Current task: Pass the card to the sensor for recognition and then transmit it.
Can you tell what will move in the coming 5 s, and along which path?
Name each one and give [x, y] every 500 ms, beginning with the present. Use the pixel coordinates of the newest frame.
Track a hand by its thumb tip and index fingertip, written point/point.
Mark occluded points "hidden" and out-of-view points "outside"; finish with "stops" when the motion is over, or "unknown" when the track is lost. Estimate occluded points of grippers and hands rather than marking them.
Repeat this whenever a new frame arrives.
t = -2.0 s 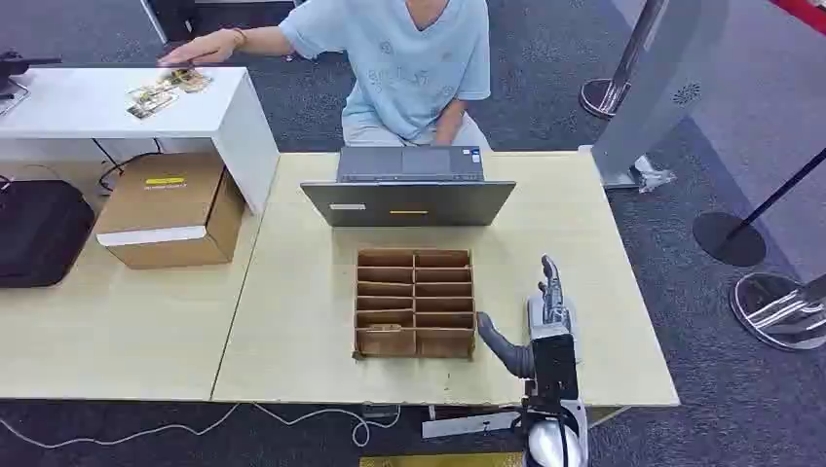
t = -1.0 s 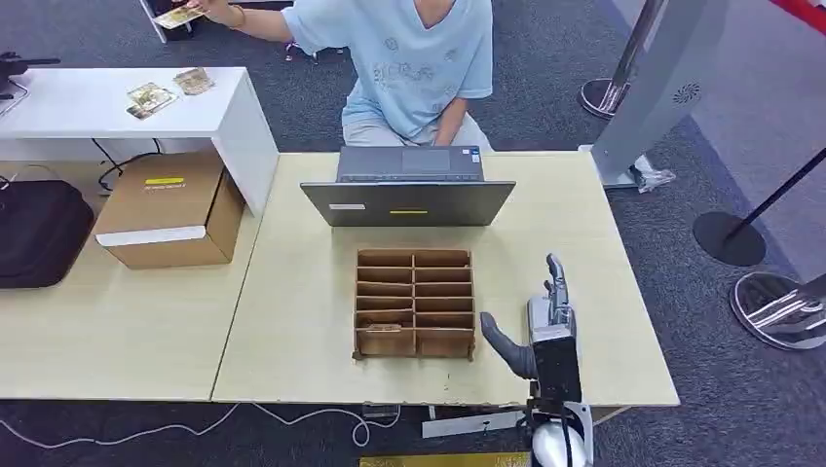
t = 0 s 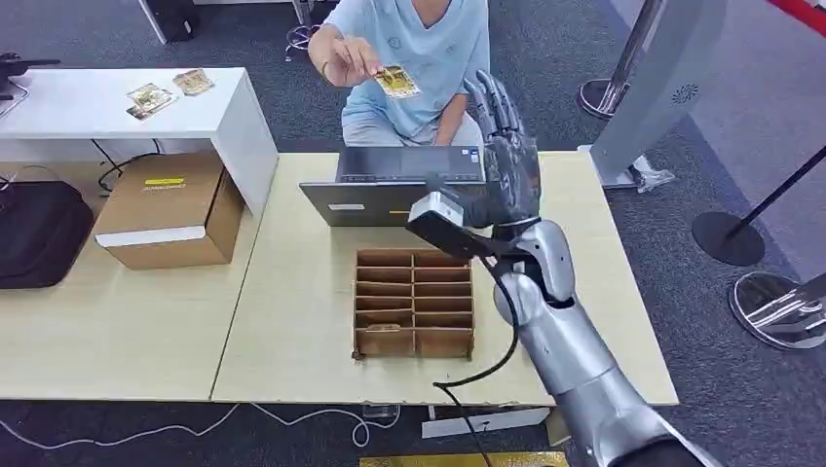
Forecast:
yellow picture card: [396, 81] [407, 92] [407, 99] [412, 95] [424, 81] [448, 55] [500, 75] [575, 105] [620, 139] [647, 174] [649, 225]
right robot hand: [432, 184]/[467, 81] [414, 124]/[422, 28] [412, 119]/[411, 50] [413, 103]/[409, 74] [423, 88]/[426, 69] [447, 63]/[460, 40] [506, 79]/[523, 55] [582, 109]/[598, 86] [627, 142]/[641, 124] [655, 176]/[667, 156] [657, 226]/[669, 204]
human hand on the left: [372, 72]/[377, 71] [385, 84]/[391, 81] [385, 91]/[391, 90] [390, 93]/[395, 89] [393, 99]/[398, 96] [391, 111]/[398, 121] [389, 114]/[394, 126] stops

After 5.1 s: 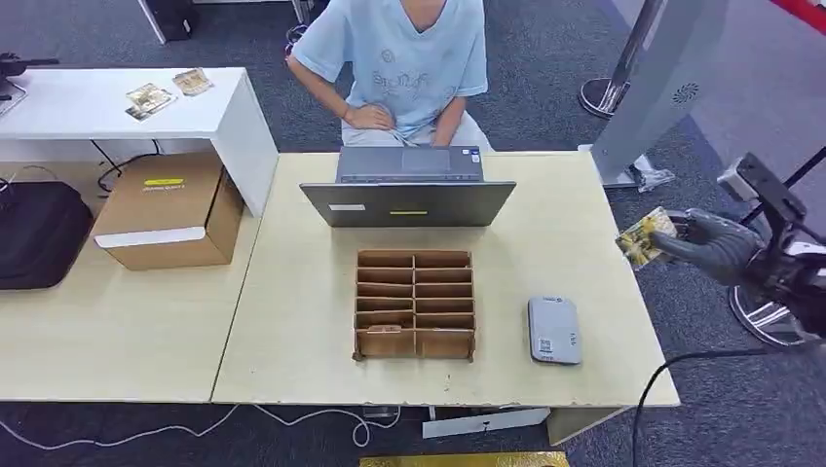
yellow picture card: [647, 237] [607, 315] [589, 293] [584, 297] [574, 300] [572, 296] [572, 297] [571, 301] [569, 305] [568, 302] [570, 270]
right robot hand: [654, 239]/[667, 217] [613, 313]/[619, 293] [595, 293]/[603, 273] [591, 298]/[599, 279] [579, 302]/[589, 283] [576, 299]/[587, 280] [576, 300]/[586, 282] [575, 303]/[584, 285] [573, 307]/[582, 289] [572, 304]/[580, 285] [575, 273]/[585, 254]

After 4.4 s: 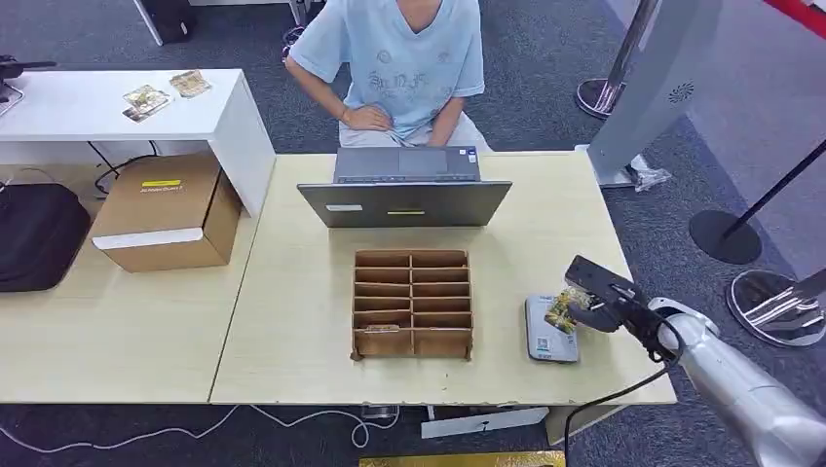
yellow picture card: [568, 308] [570, 276] [571, 245] [573, 213] [539, 164] [501, 121] [452, 107] [442, 111] [469, 108] [487, 106] [486, 107]
right robot hand: [572, 310]/[580, 292] [574, 279]/[584, 260] [577, 249]/[588, 229] [580, 218]/[592, 197] [544, 169]/[553, 147] [503, 126]/[510, 103] [453, 112]/[458, 87] [445, 117]/[448, 91] [473, 114]/[477, 88] [489, 114]/[494, 87] [489, 119]/[490, 68]
human hand on the left: [386, 115]/[391, 128] [386, 115]/[391, 128] [386, 115]/[391, 128] [386, 115]/[391, 128] [385, 115]/[390, 128] [389, 112]/[395, 124] [407, 98]/[414, 108] [415, 92]/[421, 102] [454, 107]/[456, 117] [473, 109]/[477, 119] [473, 110]/[476, 120]

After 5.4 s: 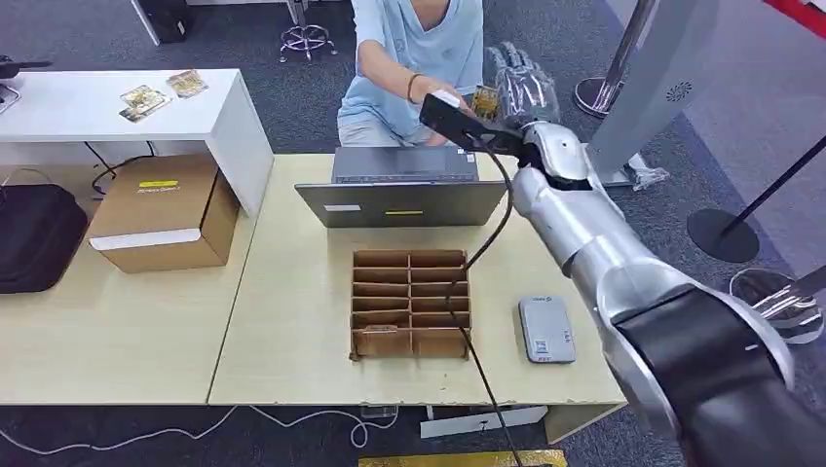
yellow picture card: [484, 106] [440, 59] [204, 32] [188, 68] [182, 83] stops
right robot hand: [487, 125]/[492, 50] [520, 83]/[595, 9] [595, 199]/[635, 157] [532, 301]/[597, 240] [496, 350]/[548, 289] [515, 347]/[555, 285] [494, 356]/[524, 290] [474, 364]/[492, 296] [460, 366]/[471, 300] [462, 357]/[471, 302] [461, 351]/[468, 305]
human hand on the left: [470, 106]/[472, 116] [430, 72]/[435, 80] [213, 30]/[212, 39] [230, 39]/[223, 44] [360, 104]/[356, 115] [394, 143]/[391, 151] stops

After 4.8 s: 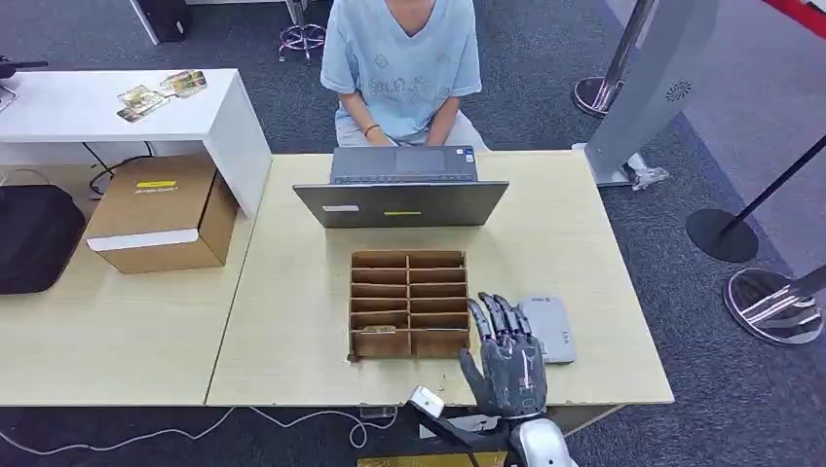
right robot hand: [463, 352]/[471, 303] [458, 350]/[464, 307] [452, 348]/[457, 311] [447, 347]/[450, 315] [443, 344]/[445, 316] [442, 345]/[443, 314] [441, 346]/[441, 315] [438, 345]/[437, 319] stops

